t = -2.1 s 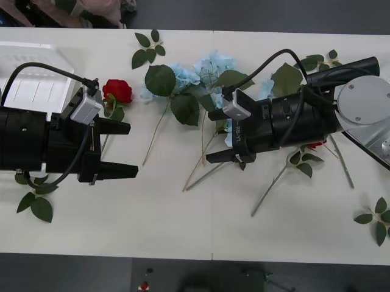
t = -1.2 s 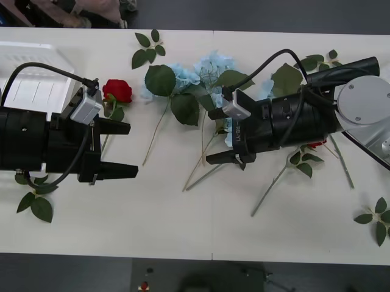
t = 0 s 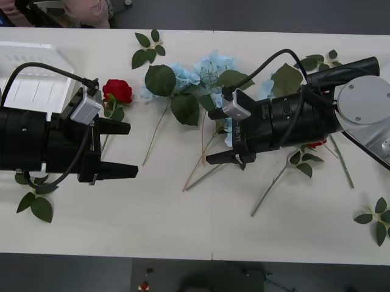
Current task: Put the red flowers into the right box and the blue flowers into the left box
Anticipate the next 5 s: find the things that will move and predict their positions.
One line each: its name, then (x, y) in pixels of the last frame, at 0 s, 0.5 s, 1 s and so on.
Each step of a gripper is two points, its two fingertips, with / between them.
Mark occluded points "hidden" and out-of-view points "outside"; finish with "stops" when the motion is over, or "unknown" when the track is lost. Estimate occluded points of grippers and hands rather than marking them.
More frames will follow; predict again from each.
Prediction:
red rose: (113, 119) (113, 119) (113, 119) (113, 119) (113, 119) (113, 119) (121, 112) (165, 76) (208, 41) (234, 34) (257, 36)
left gripper: (138, 172)/(130, 129) (122, 157)/(112, 124) (106, 142)/(94, 120) (104, 124)/(95, 122) (119, 123)/(108, 122) (116, 123)/(109, 122) (122, 116)/(119, 115) (168, 81)/(165, 79) (213, 45)/(210, 44) (240, 35)/(237, 34) (263, 32)/(260, 31)
right gripper: (207, 159)/(208, 115) (254, 135)/(261, 110) (302, 111)/(314, 106) (335, 103)/(343, 100) (318, 122)/(333, 120) (324, 121)/(333, 119) (329, 120)/(333, 119) outside outside outside outside

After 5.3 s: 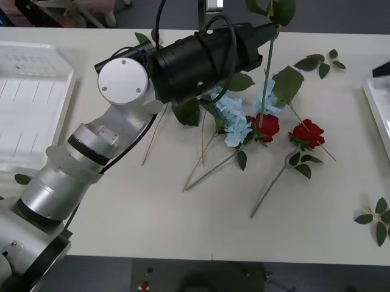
red rose: (271, 36) (271, 36) (270, 37) (265, 37) (259, 37) (283, 43) hidden hidden hidden hidden hidden
blue hydrangea: (170, 101) (170, 101) (170, 101) (170, 101) (170, 101) (170, 101) (170, 101) (170, 101) (171, 101) (135, 84) (48, 75)
left gripper: (277, 30)/(273, 29) (277, 30)/(273, 29) (276, 30)/(272, 29) (276, 29)/(271, 28) (275, 27)/(269, 28) (246, 23)/(235, 27) (179, 88)/(166, 89) (160, 128)/(145, 125) (174, 118)/(160, 114) (125, 93)/(121, 91) outside
right gripper: (373, 73)/(384, 73) (302, 109)/(319, 105) (244, 88)/(261, 82) (235, 87)/(246, 83) (226, 87)/(232, 85) (259, 100)/(263, 98) outside outside outside outside (346, 126)/(375, 134)

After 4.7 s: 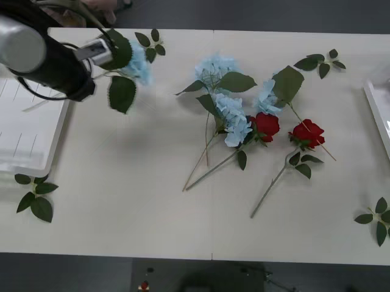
blue hydrangea: (111, 73) (6, 76) (11, 105) stops
blue hydrangea: (216, 95) (216, 95) (216, 95) (216, 95) (216, 95) (216, 95) (216, 95) (215, 94) (156, 65) (97, 35) (23, 69)
blue hydrangea: (221, 131) (221, 131) (221, 131) (221, 131) (222, 131) (222, 131) (221, 131) (221, 130) (217, 125) (213, 119) (213, 118)
blue hydrangea: (286, 102) (286, 102) (286, 102) (287, 103) (291, 107) (297, 100) (303, 73) (309, 46) (290, 36) (272, 26) (244, 27)
left gripper: (96, 79)/(93, 77) outside (85, 89)/(68, 84) (144, 102)/(127, 98) (198, 103)/(180, 103) (212, 98)/(197, 100) (211, 107)/(201, 107) (209, 116)/(205, 114) (136, 85)/(133, 83) (63, 55)/(60, 52) outside
right gripper: outside (346, 126)/(375, 134) (300, 111)/(325, 116) (278, 101)/(299, 101) (286, 107)/(298, 106) (295, 102)/(299, 101) (298, 76)/(302, 75) (301, 50)/(305, 49) (281, 44)/(285, 43) (262, 37)/(265, 36) (234, 41)/(237, 40)

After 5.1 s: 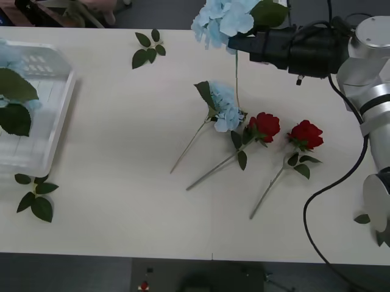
blue hydrangea: (7, 79) (26, 112) stops
blue hydrangea: (238, 27) (229, 29) (221, 24) (219, 24) (217, 24) (215, 24) (162, 27) (42, 54) (12, 82) (9, 104) (7, 106)
left gripper: outside outside (96, 86)/(80, 74) (147, 93)/(136, 85) (198, 99)/(191, 96) (224, 103)/(221, 101) (151, 100)/(148, 99) outside outside outside outside
right gripper: (228, 43)/(232, 41) (220, 43)/(224, 41) (213, 38)/(216, 37) (210, 38)/(214, 37) (208, 37)/(212, 36) (206, 37)/(213, 37) (204, 46)/(214, 46) (241, 103)/(253, 104) (266, 139)/(282, 142) (276, 158)/(297, 167) (273, 155)/(290, 165)

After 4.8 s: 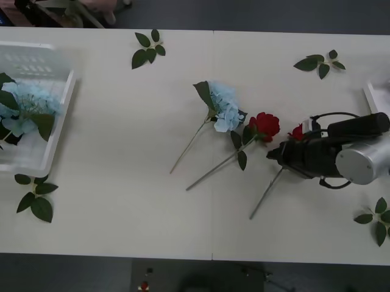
red rose: (292, 159) (289, 156) (300, 149) (319, 116) hidden hidden hidden hidden hidden hidden hidden
blue hydrangea: (213, 118) (213, 118) (213, 118) (213, 118) (213, 118) (212, 119) (183, 105) (56, 47) (3, 66) (8, 76) (8, 75)
left gripper: outside (43, 103)/(29, 77) (163, 114)/(149, 112) (205, 118)/(187, 112) (213, 132)/(198, 121) (204, 127)/(200, 123) (167, 114)/(163, 110) (34, 52)/(30, 49) outside outside outside
right gripper: (267, 155)/(292, 169) (282, 156)/(286, 158) (295, 145)/(299, 147) (312, 113)/(316, 116) outside outside outside (355, 93)/(375, 108) (309, 122)/(325, 144) (270, 130)/(281, 157) (255, 135)/(266, 156)

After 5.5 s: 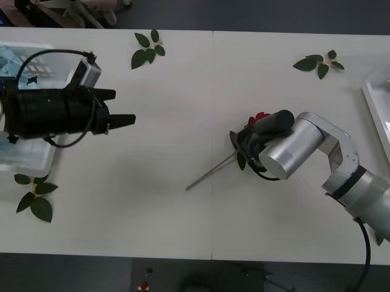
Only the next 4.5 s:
red rose: (243, 145) (275, 136) (356, 97) hidden hidden hidden (386, 97) hidden hidden hidden
left gripper: (135, 119)/(116, 94) (151, 138)/(135, 101) (158, 148)/(143, 105) stops
right gripper: (239, 139)/(251, 155) (276, 133)/(279, 136) (356, 92)/(360, 96) outside outside outside (368, 71)/(383, 68) (322, 98)/(334, 86) (264, 131)/(273, 108) (226, 152)/(233, 122)

